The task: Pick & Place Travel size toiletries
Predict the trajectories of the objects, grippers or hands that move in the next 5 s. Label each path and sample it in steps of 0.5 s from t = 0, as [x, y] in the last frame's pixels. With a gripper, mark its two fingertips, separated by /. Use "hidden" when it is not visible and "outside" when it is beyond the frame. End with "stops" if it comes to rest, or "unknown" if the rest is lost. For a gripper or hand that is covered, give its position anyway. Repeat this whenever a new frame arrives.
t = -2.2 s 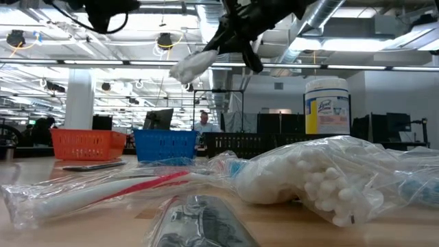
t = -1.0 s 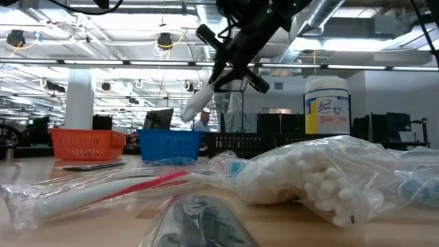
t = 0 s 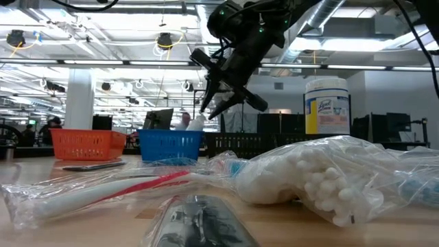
clear bag of cotton swabs: [317, 178] [317, 178] [317, 178] [317, 178] [317, 178] [317, 178] [317, 178] [315, 179] [311, 180] [304, 180] [302, 181]
robot's left gripper: outside outside outside [136, 2]/outside [137, 25]/[113, 7] outside outside stops
robot's right gripper: [200, 112]/[207, 118] [188, 24]/[196, 40] outside outside/[322, 3] outside [388, 80]/[395, 99] [419, 132]/[434, 165] [383, 136]/[393, 158] [390, 159]/[402, 181] [338, 153]/[347, 167] [344, 163]/[344, 163]

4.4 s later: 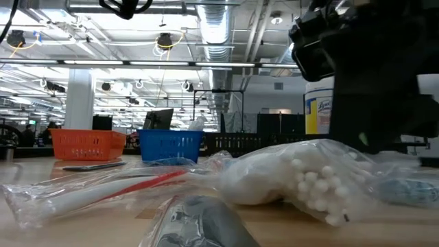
clear bag of cotton swabs: [304, 180] [302, 181] [301, 182] [295, 184] [288, 186] [275, 175] [242, 123] [208, 71] [191, 70] [184, 104] [181, 118]
robot's right gripper: [339, 151]/[350, 168] [344, 163]/[344, 164] [343, 161]/[343, 161] [340, 169]/[345, 177] [328, 163]/[338, 180] [325, 198]/[331, 207] [276, 28]/[276, 28] [232, 22]/[232, 22] [184, 57]/[184, 57] [187, 84]/[187, 84] [185, 100]/[185, 100]

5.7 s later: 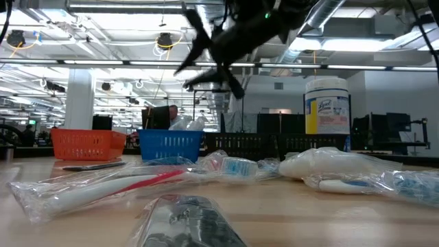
wrapped red and white toothbrush: [122, 185] [122, 185] [122, 185] [122, 185] [122, 185] [122, 185] [122, 185] [129, 185] [165, 181] [187, 178] [187, 178]
wrapped white toothbrush, blue bristles: [264, 169] [264, 169] [264, 169] [264, 169] [264, 169] [264, 169] [264, 169] [265, 169] [274, 170] [280, 170] [280, 170]
robot's left gripper: outside outside outside outside outside [99, 1]/outside [70, 28]/[52, 12] [78, 29]/[62, 14] [78, 28]/[62, 14] [83, 26]/[67, 12] [83, 25]/[68, 11]
robot's right gripper: [174, 74]/[182, 84] outside outside outside/[282, 4] outside outside [189, 1]/[187, 30] [121, 132]/[127, 142] [227, 195]/[227, 195] [208, 95]/[208, 95] [210, 42]/[210, 42]

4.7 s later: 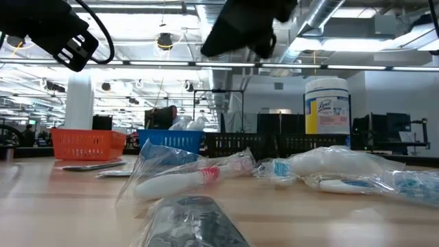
clear bag of cotton swabs: [340, 163] [340, 163] [340, 163] [340, 163] [340, 163] [340, 163] [340, 163] [341, 161] [335, 160] [329, 161] [329, 161]
wrapped blue and white toothbrush: [374, 185] [374, 185] [374, 185] [374, 185] [374, 185] [375, 185] [376, 185] [375, 182] [352, 98] [304, 17] [254, 46]
robot's left gripper: [83, 26]/[68, 11] [85, 26]/[70, 12] [86, 27]/[71, 13] [101, 30]/[89, 18] [101, 30]/[89, 18] [101, 30]/[89, 18] [101, 30]/[89, 18] [101, 30]/[89, 18] [101, 30]/[89, 18] [102, 28]/[90, 16] [102, 26]/[90, 14]
robot's right gripper: [204, 54]/[204, 54] [216, 49]/[216, 49] [336, 101]/[336, 101] outside outside outside outside outside outside outside [230, 55]/[230, 55]

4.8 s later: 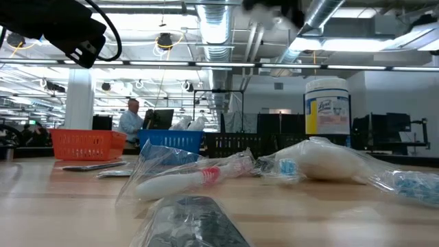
wrapped blue and white toothbrush: [266, 16] [239, 81] [227, 101] [229, 113] [226, 125] hidden hidden hidden hidden hidden hidden
robot's left gripper: [102, 28]/[90, 16] [102, 25]/[90, 14] [102, 22]/[89, 9] [100, 20]/[87, 7] [99, 18]/[86, 6] [99, 18]/[86, 6] [99, 18]/[85, 6] [99, 18]/[86, 5] [99, 15]/[86, 2] [104, 18]/[92, 5] [104, 19]/[92, 6]
robot's right gripper: [241, 12]/[241, 13] [233, 80]/[234, 81] [224, 109]/[225, 111] [227, 121]/[228, 122] [232, 136]/[234, 137] [223, 123]/[230, 128] [220, 3]/[222, 20] outside outside outside outside

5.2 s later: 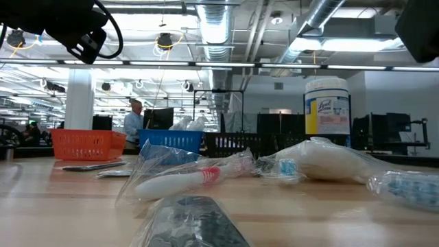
clear bag of cotton swabs: [329, 161] [329, 161] [320, 159] [293, 151] stops
wrapped toothbrush with teal bristles: [416, 191] [415, 188] [401, 160] [349, 78] [279, 48] [208, 18] hidden hidden hidden [180, 1] hidden
robot's left gripper: [104, 19]/[92, 6] [104, 20]/[92, 7] [104, 19]/[92, 7] [111, 20]/[101, 8] outside outside [149, 41]/[147, 25] outside [175, 18]/outside [176, 11]/outside outside
robot's right gripper: outside outside outside [345, 51]/[345, 51] outside [200, 5]/[199, 4] outside outside [189, 0]/outside outside [188, 4]/[188, 3]

